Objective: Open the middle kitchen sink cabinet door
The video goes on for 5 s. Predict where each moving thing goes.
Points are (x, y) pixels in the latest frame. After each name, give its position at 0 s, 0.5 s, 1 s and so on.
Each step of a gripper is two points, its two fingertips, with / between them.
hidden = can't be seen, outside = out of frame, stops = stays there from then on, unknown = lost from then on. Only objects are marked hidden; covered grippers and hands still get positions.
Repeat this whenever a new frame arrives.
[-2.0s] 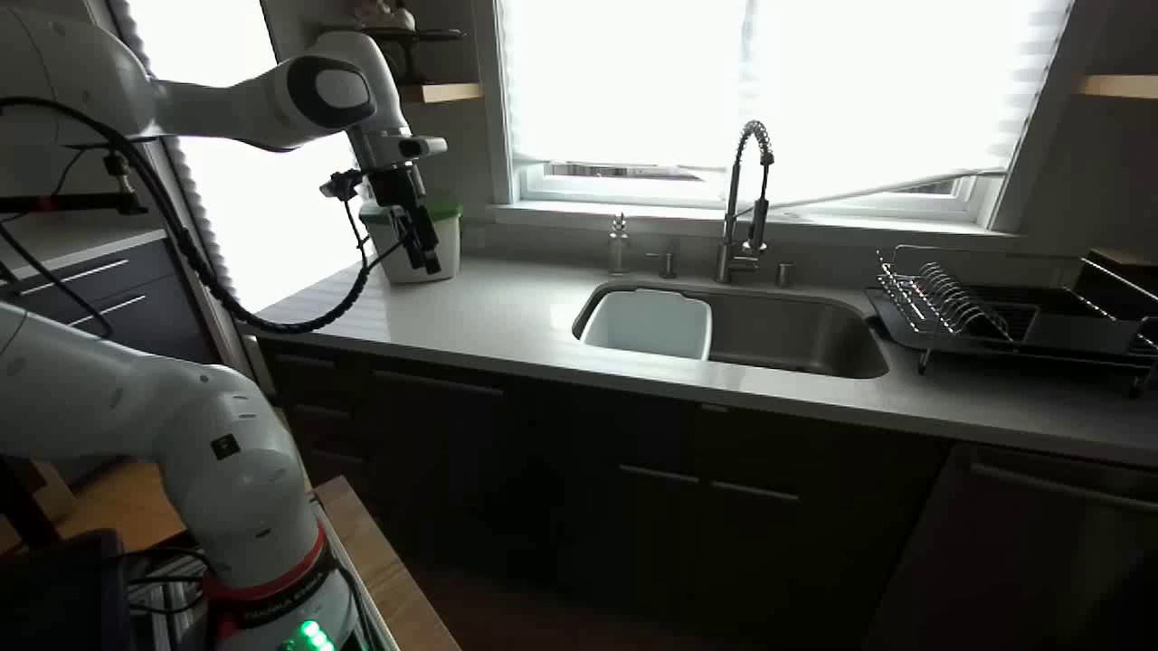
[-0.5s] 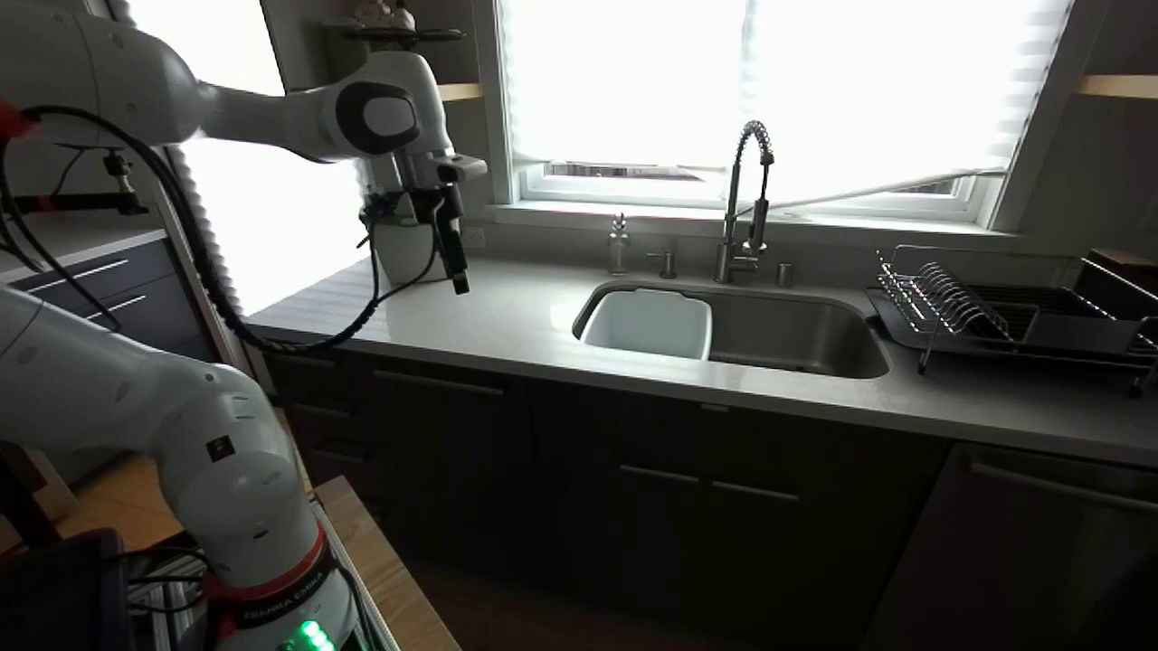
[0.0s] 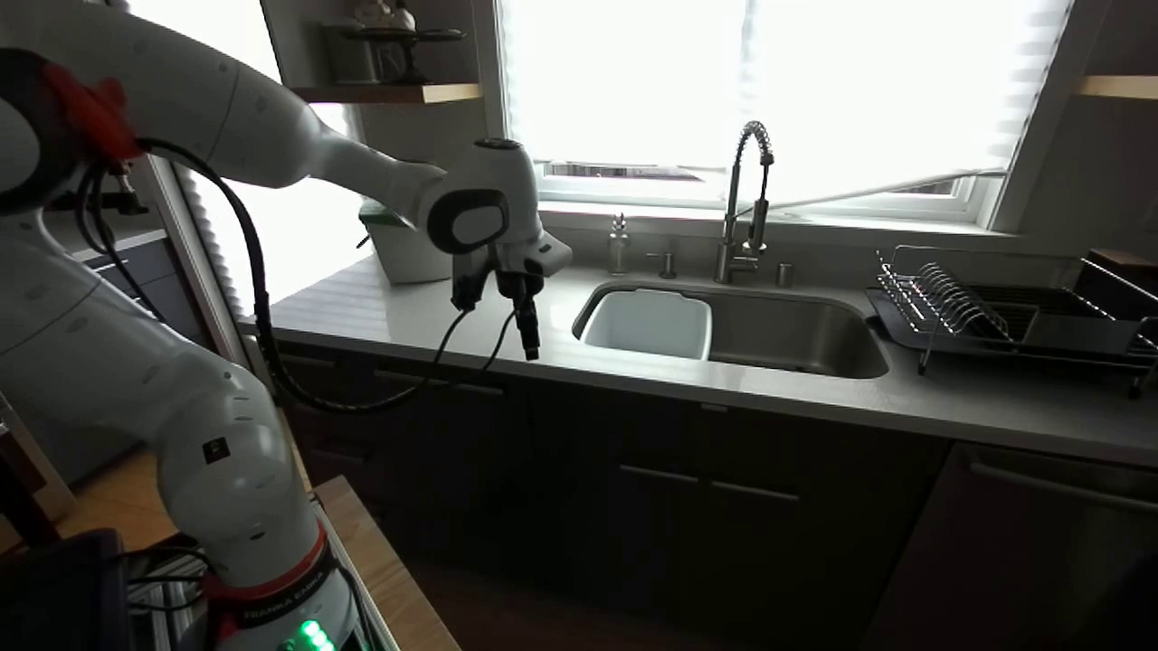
gripper: (535, 359)/(529, 330) (574, 425)/(569, 387) (584, 441)/(579, 403) (584, 442)/(580, 403) (602, 460)/(598, 420) (630, 497)/(625, 455) (644, 514)/(640, 470) (644, 510)/(639, 466) (648, 499)/(645, 457) (662, 511)/(662, 469) (670, 513)/(673, 472)

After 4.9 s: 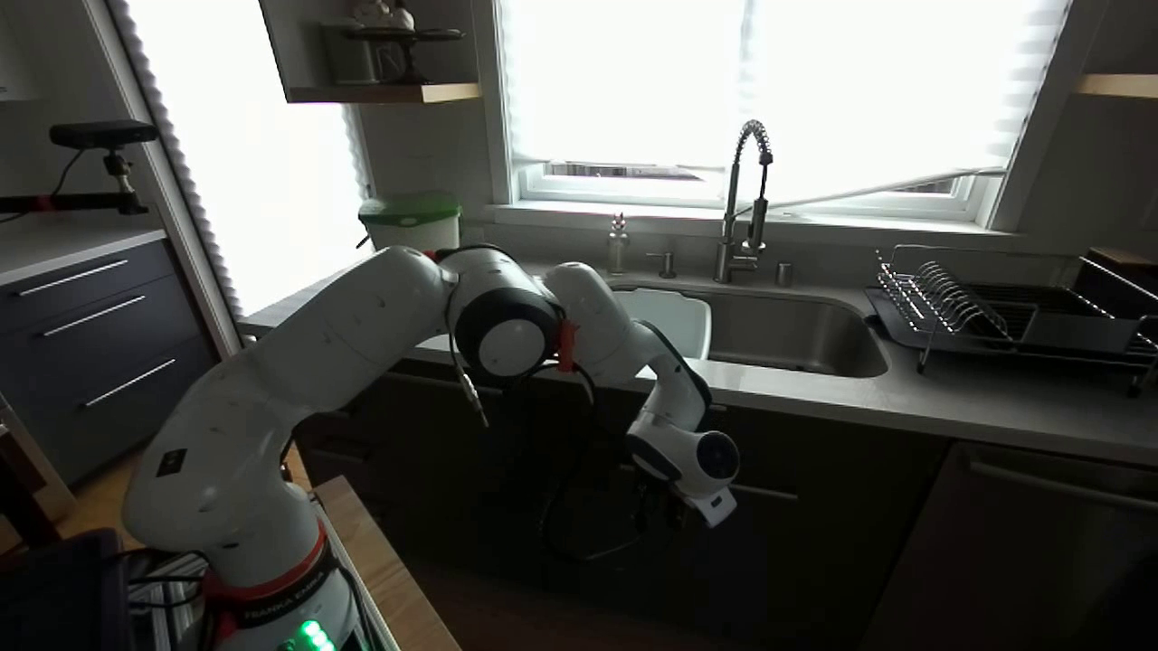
dark cabinet door with metal handle: (619, 519) (619, 519) (615, 530) (611, 541) (602, 553) (588, 561) stops
gripper: (670, 513)/(672, 472) (671, 518)/(674, 477) (664, 534)/(670, 493) (640, 558)/(657, 517) (599, 580)/(633, 547) (555, 592)/(597, 565) (558, 576)/(600, 543) (579, 549)/(606, 502) (615, 524)/(621, 480) (643, 523)/(640, 506) (642, 536)/(642, 536)

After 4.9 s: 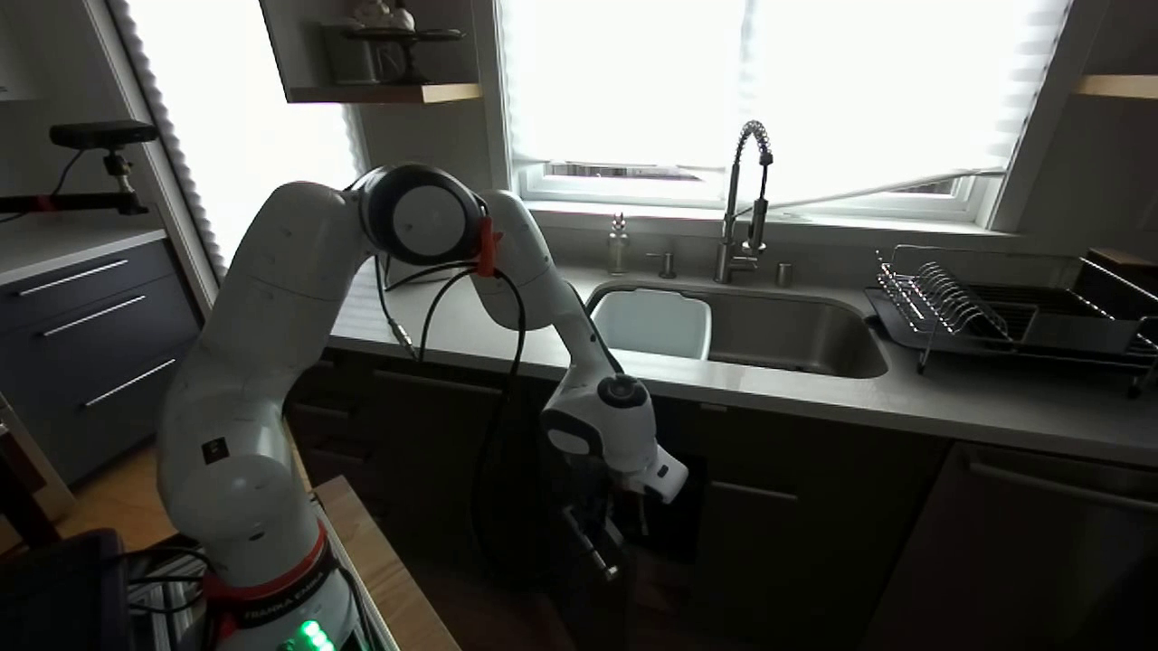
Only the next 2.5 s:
dark cabinet door with metal handle: (588, 561) (585, 562) (563, 562) (541, 562) stops
gripper: (642, 531)/(642, 531) (632, 555)/(632, 555) (593, 560)/(593, 560) (546, 548)/(546, 548) (547, 535)/(547, 535) (592, 517)/(588, 502)

